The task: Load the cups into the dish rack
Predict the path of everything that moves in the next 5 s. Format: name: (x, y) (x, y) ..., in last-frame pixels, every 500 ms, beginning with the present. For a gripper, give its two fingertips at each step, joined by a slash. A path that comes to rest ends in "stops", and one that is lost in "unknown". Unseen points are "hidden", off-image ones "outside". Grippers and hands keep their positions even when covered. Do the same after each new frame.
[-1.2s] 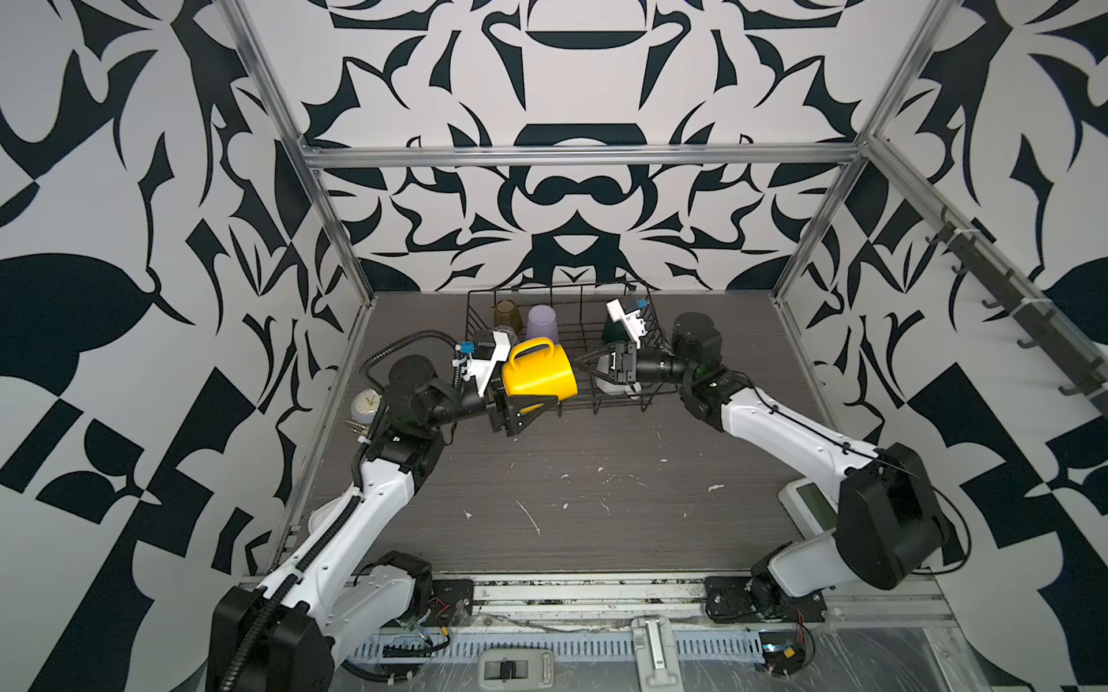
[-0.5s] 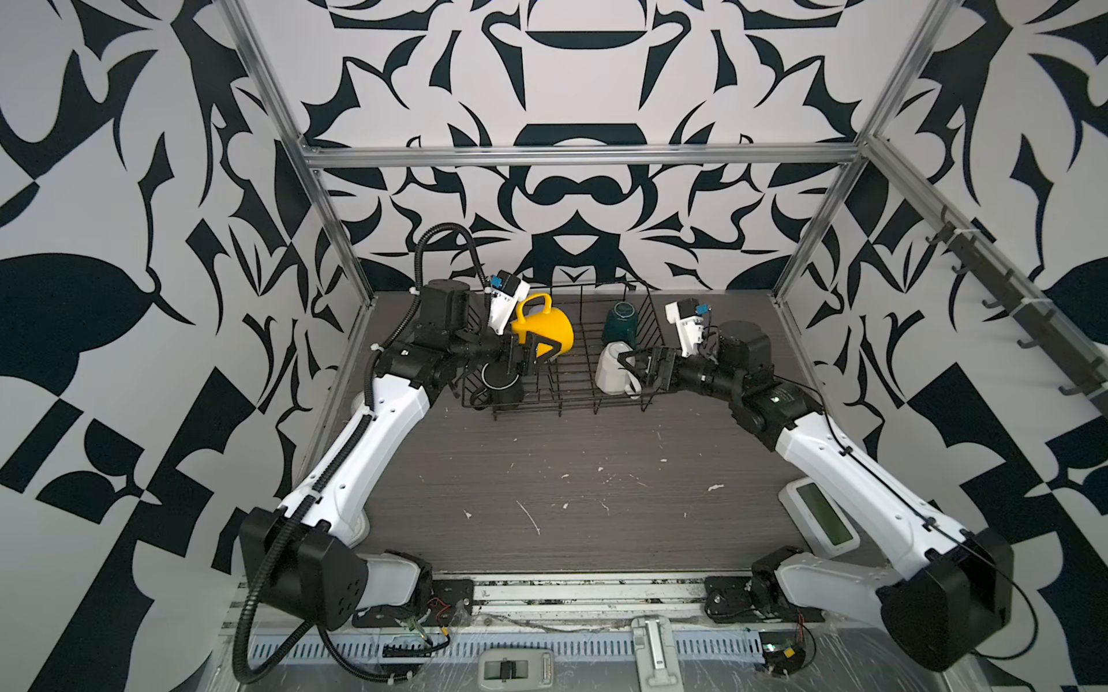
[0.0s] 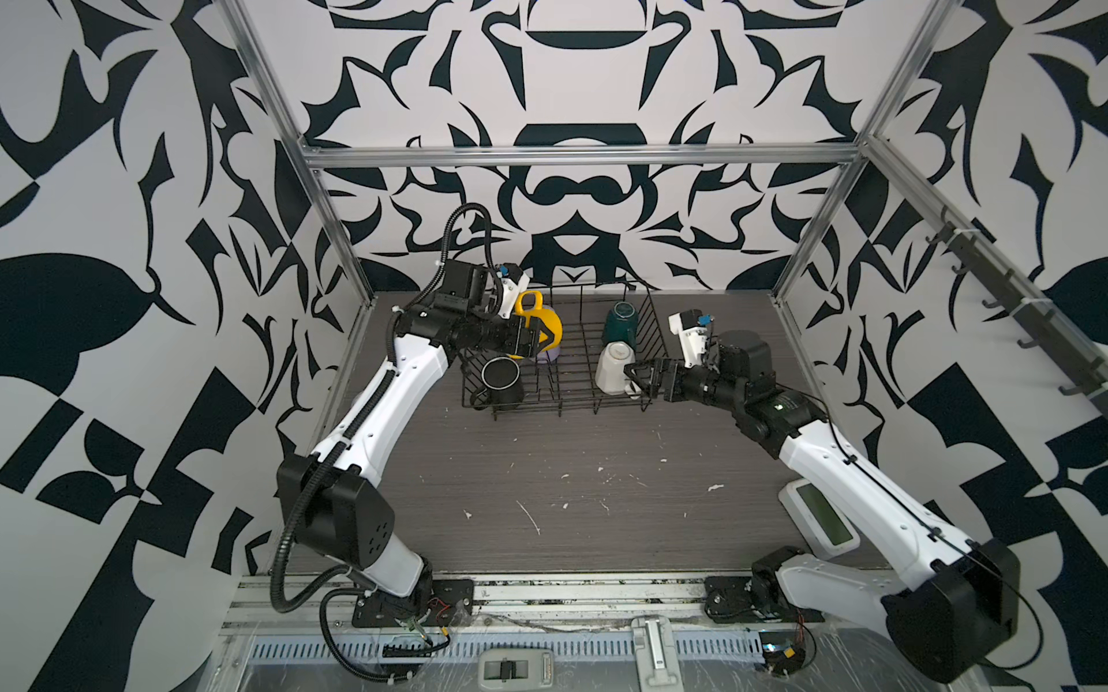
yellow mug: (535, 325) (538, 336) (541, 344) (542, 353) (542, 359) (542, 363) stops
left gripper: (552, 337)/(544, 322) (557, 349)/(551, 330) (555, 361)/(555, 340) (552, 370)/(558, 349) (551, 376)/(559, 356) (551, 380)/(559, 360) (551, 384)/(559, 363) (552, 384)/(561, 363) (554, 383)/(562, 361) (554, 375)/(565, 354) (524, 365)/(526, 345)
right gripper: (628, 379)/(625, 365) (634, 384)/(630, 370) (635, 388)/(631, 375) (637, 390)/(634, 377) (639, 391)/(635, 377) (639, 391)/(635, 377) (639, 391)/(635, 379) (639, 391)/(635, 379) (640, 391)/(637, 379) (642, 392)/(639, 379) (668, 390)/(665, 375)

